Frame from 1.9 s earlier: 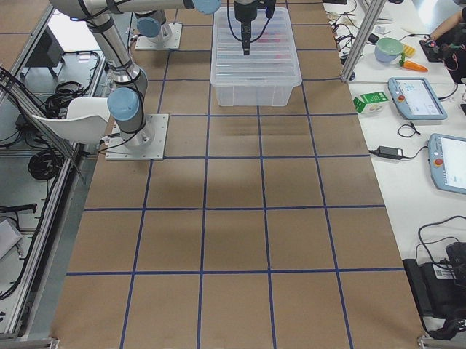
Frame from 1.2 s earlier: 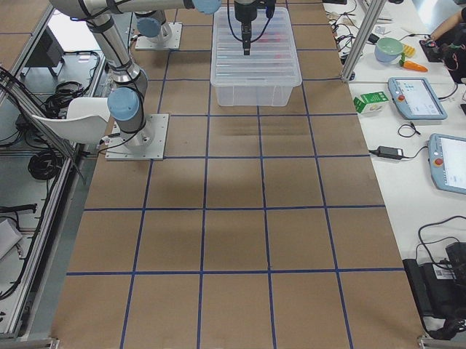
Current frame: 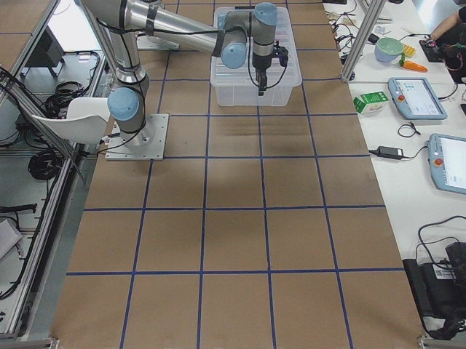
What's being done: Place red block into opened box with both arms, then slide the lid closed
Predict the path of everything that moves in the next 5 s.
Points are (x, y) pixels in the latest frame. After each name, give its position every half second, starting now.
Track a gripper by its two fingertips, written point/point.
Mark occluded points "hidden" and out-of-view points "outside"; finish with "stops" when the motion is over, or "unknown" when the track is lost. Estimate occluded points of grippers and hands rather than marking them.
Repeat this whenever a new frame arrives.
clear plastic box lid: (255, 44) (255, 51) (255, 58) (255, 65) (255, 74) stops
robot's left gripper: outside outside outside (254, 6)/(254, 14) (253, 14)/(254, 22) (253, 19)/(253, 24) (259, 12)/(259, 15) outside outside (252, 13)/(253, 16) (249, 30)/(250, 33)
robot's right gripper: (258, 80)/(261, 94) (259, 88)/(263, 101) (261, 100)/(265, 113) (261, 113)/(265, 127) (259, 124)/(264, 138) (259, 124)/(264, 139) (260, 123)/(265, 137) (260, 100)/(265, 115) (251, 75)/(256, 90) (252, 61)/(256, 77) (253, 51)/(255, 66)

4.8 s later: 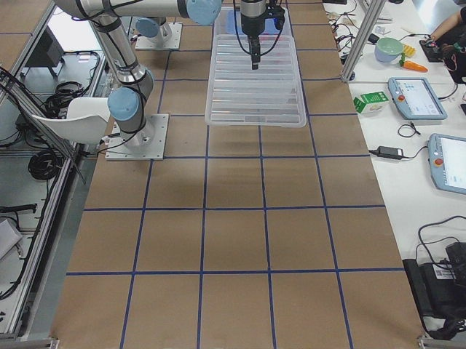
clear plastic box lid: (255, 78) (255, 78) (255, 78) (255, 78) (255, 78) (255, 78) (255, 78) (255, 78) (255, 77) (256, 75) (256, 66)
robot's left gripper: (250, 23)/(250, 27) (250, 37)/(250, 40) (249, 42)/(249, 46) (249, 44)/(249, 48) (250, 38)/(250, 47) (252, 27)/(252, 37) (249, 4)/(249, 14) outside outside outside outside
robot's right gripper: (253, 54)/(255, 69) (254, 49)/(256, 63) (254, 48)/(256, 62) (254, 48)/(256, 62) (255, 48)/(257, 63) (258, 57)/(260, 72) (256, 85)/(260, 102) (249, 122)/(253, 141) (245, 130)/(248, 149) (247, 125)/(249, 143) (251, 111)/(253, 128)

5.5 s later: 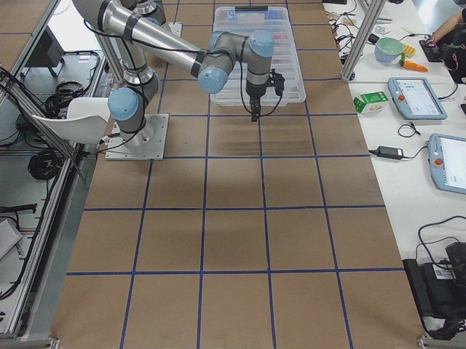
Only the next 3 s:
clear plastic box lid: (256, 60) (255, 48) (255, 46) stops
robot's right gripper: (253, 99)/(254, 115) (252, 90)/(254, 105) (253, 86)/(256, 101) (260, 78)/(262, 92) (256, 54)/(259, 69) (254, 46)/(256, 61) (253, 46)/(255, 61)

